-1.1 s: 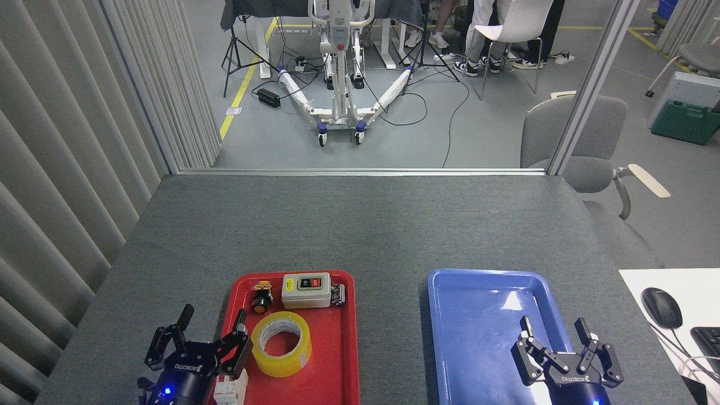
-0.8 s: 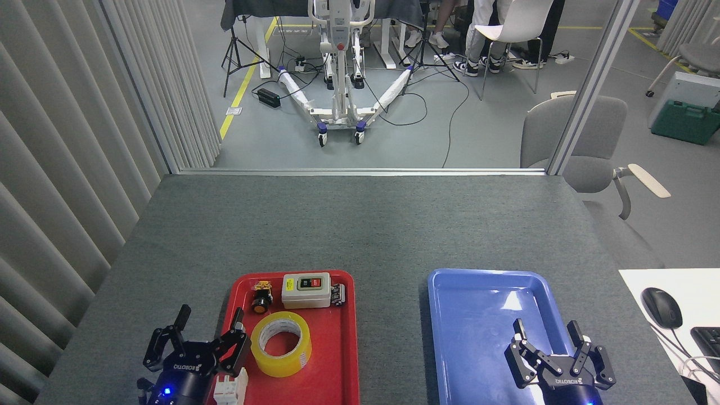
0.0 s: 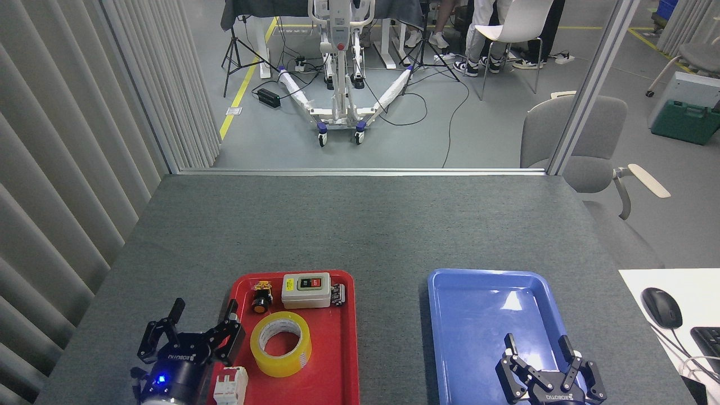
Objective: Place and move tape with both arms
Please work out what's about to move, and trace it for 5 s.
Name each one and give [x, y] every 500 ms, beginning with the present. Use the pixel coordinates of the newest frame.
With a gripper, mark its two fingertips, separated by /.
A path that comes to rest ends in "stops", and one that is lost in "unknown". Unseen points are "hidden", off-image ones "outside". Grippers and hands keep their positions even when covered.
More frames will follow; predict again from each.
yellow tape roll: [281, 344] [281, 344] [281, 344] [281, 344] [282, 344] [289, 347] [302, 341] [343, 319] [441, 306] [457, 315] [468, 334]
robot's left gripper: [183, 298]/[232, 298] [213, 314]/[256, 315] [235, 312]/[277, 317] [250, 327]/[291, 334] [243, 335]/[276, 340] [268, 342]/[268, 342] [280, 335]/[280, 335] [314, 295]/[314, 295] [429, 291]/[429, 291] [437, 298]/[437, 298] [449, 316]/[449, 316]
robot's right gripper: [559, 336]/[509, 335] [564, 331]/[513, 330] [564, 331]/[513, 331] [563, 335]/[512, 335] [561, 336]/[510, 336] [560, 336]/[508, 337] [563, 336]/[511, 336] [563, 335]/[511, 335] [552, 329]/[502, 338] [564, 321]/[526, 361] [525, 334]/[492, 383]

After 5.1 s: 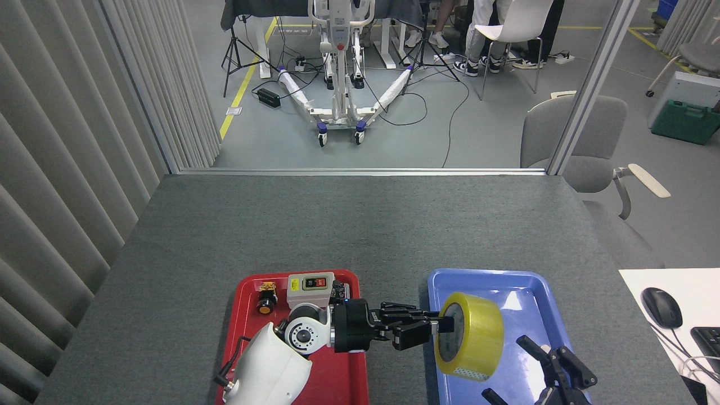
yellow tape roll: [469, 336] [479, 353] [495, 368] [520, 354] [533, 330] [514, 339] [500, 343] stops
robot's left gripper: [451, 319]/[451, 319] [457, 328]/[463, 335] [432, 296]/[448, 311] [284, 248]/[302, 243] [199, 284]/[250, 287] [207, 295]/[255, 295] [210, 297]/[258, 296] [208, 292]/[258, 292] [215, 296]/[261, 299] [213, 297]/[254, 295] [218, 299]/[259, 301]
robot's right gripper: [518, 338]/[486, 386] [469, 360]/[452, 389] [459, 382]/[459, 382] [487, 357]/[487, 357] [507, 341]/[507, 341] [491, 352]/[489, 353] [519, 346]/[479, 359] [549, 299]/[504, 309] [580, 311]/[530, 314] stops

